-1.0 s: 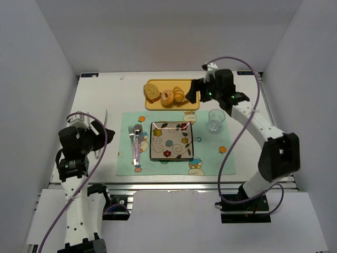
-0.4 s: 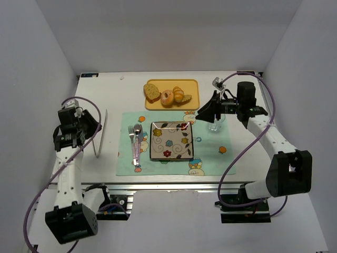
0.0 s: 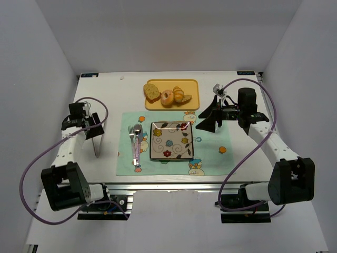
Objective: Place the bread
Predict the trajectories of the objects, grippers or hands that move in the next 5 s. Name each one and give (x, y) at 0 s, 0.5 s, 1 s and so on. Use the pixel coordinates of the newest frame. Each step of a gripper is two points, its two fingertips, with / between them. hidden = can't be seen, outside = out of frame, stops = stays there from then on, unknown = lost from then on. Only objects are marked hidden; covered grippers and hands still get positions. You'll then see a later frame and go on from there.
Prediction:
metal tongs: (97, 133) (99, 132) (99, 131) (103, 117) (129, 104) (165, 99) (177, 97) (180, 101) (179, 106) (177, 110) (177, 109)
robot's left gripper: (89, 137)/(101, 133) (92, 141)/(105, 140) (96, 138)/(103, 138) (103, 131)/(105, 131) (126, 110)/(131, 108) (159, 104)/(165, 104) (171, 100)/(176, 103) (174, 105)/(179, 110) (173, 105)/(178, 111) (171, 109)/(175, 114) (172, 108)/(174, 110)
robot's right gripper: (195, 126)/(198, 117) (195, 125)/(198, 116) (196, 124)/(199, 115) (198, 123)/(201, 115) (198, 123)/(201, 114) (202, 121)/(206, 113) (220, 112)/(225, 105) stops

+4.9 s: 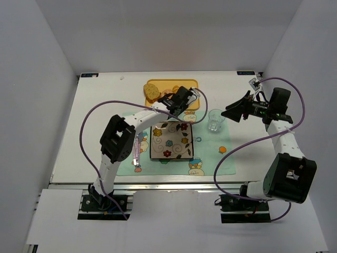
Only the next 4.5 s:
metal tongs: (177, 110) (175, 101) (169, 110) (166, 137) (163, 148) (145, 141) (123, 129) (105, 129) (102, 134) (102, 135)
small bread slice: hidden hidden (181, 99) (179, 128) (176, 139) (176, 141) (179, 141) stops
round bagel: (167, 98) hidden (174, 101) stops
croissant: (179, 94) hidden (187, 95) stops
robot's left gripper: (172, 108)/(174, 110) (173, 102)/(176, 103) (166, 110)/(169, 111) (160, 148)/(162, 150) (155, 153)/(161, 156) (155, 150)/(161, 153) (141, 139)/(145, 139) (101, 138)/(106, 137) (98, 142)/(109, 140) (91, 135)/(107, 132)
robot's right gripper: (221, 113)/(225, 108) (221, 113)/(225, 108) (221, 114)/(225, 108) (216, 117)/(219, 112) (215, 118)/(218, 113) (215, 118)/(218, 113) (215, 118)/(218, 113) (212, 120)/(215, 114) (211, 123)/(215, 117) (214, 114)/(225, 112)

